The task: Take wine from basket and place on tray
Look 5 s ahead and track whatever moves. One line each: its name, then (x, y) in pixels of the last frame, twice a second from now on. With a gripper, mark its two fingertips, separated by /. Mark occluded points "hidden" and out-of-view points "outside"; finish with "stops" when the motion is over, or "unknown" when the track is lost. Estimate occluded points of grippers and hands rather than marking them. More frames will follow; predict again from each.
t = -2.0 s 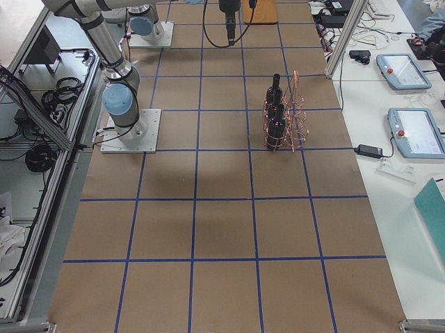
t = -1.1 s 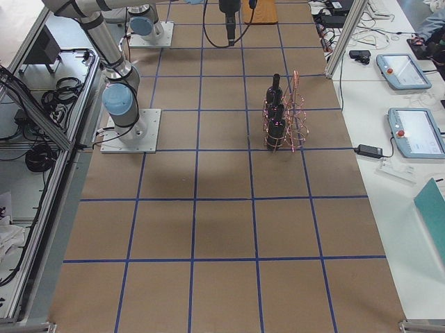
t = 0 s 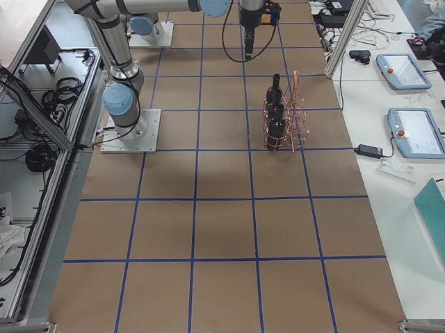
dark wine bottle: (276, 113) (276, 113) (276, 113) (276, 113) (276, 112) (276, 112) (266, 103) (252, 89) (238, 76) (225, 65) (215, 57)
robot's right gripper: (248, 45)/(248, 59) (266, 74)/(267, 90) (274, 86)/(275, 102) (278, 89)/(279, 104) (278, 91)/(278, 102) (278, 94)/(278, 100) (278, 81)/(278, 87) (262, 61)/(262, 67) (241, 50)/(241, 55) (231, 42)/(230, 46) (215, 34)/(213, 37)

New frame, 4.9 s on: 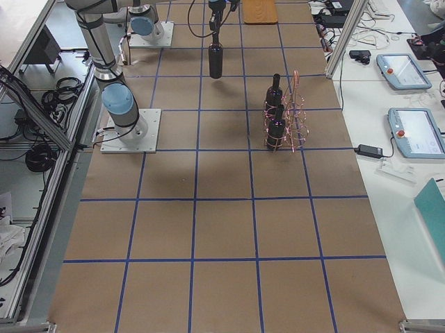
dark wine bottle: (216, 58) (213, 53) (211, 49) (210, 47) stops
robot's left gripper: outside outside outside outside outside outside outside outside outside outside (218, 4)/(217, 13)
robot's right gripper: (218, 35)/(216, 39) (210, 33)/(207, 36) (210, 30)/(208, 33) (211, 26)/(208, 30) (209, 26)/(206, 29) (208, 27)/(205, 30) (211, 21)/(205, 30) (219, 20)/(215, 30) (227, 30)/(225, 41) (230, 36)/(230, 49) (230, 36)/(231, 50)

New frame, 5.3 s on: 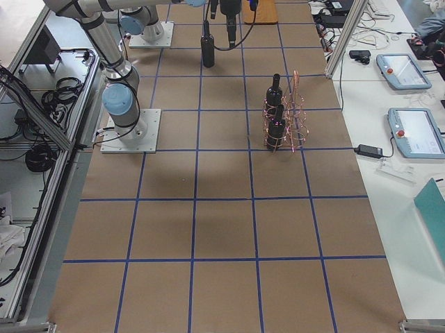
dark wine bottle: (207, 47) (207, 47) (207, 47) (207, 47) (216, 42) (230, 33) (243, 24) (253, 8) (255, 6) (257, 3) (259, 1)
robot's left gripper: (212, 12)/(210, 22) (206, 19)/(205, 28) (205, 22)/(203, 30) (203, 26)/(203, 30) (205, 26)/(204, 30) (215, 18)/(215, 21) (236, 2)/(236, 5) outside outside stops

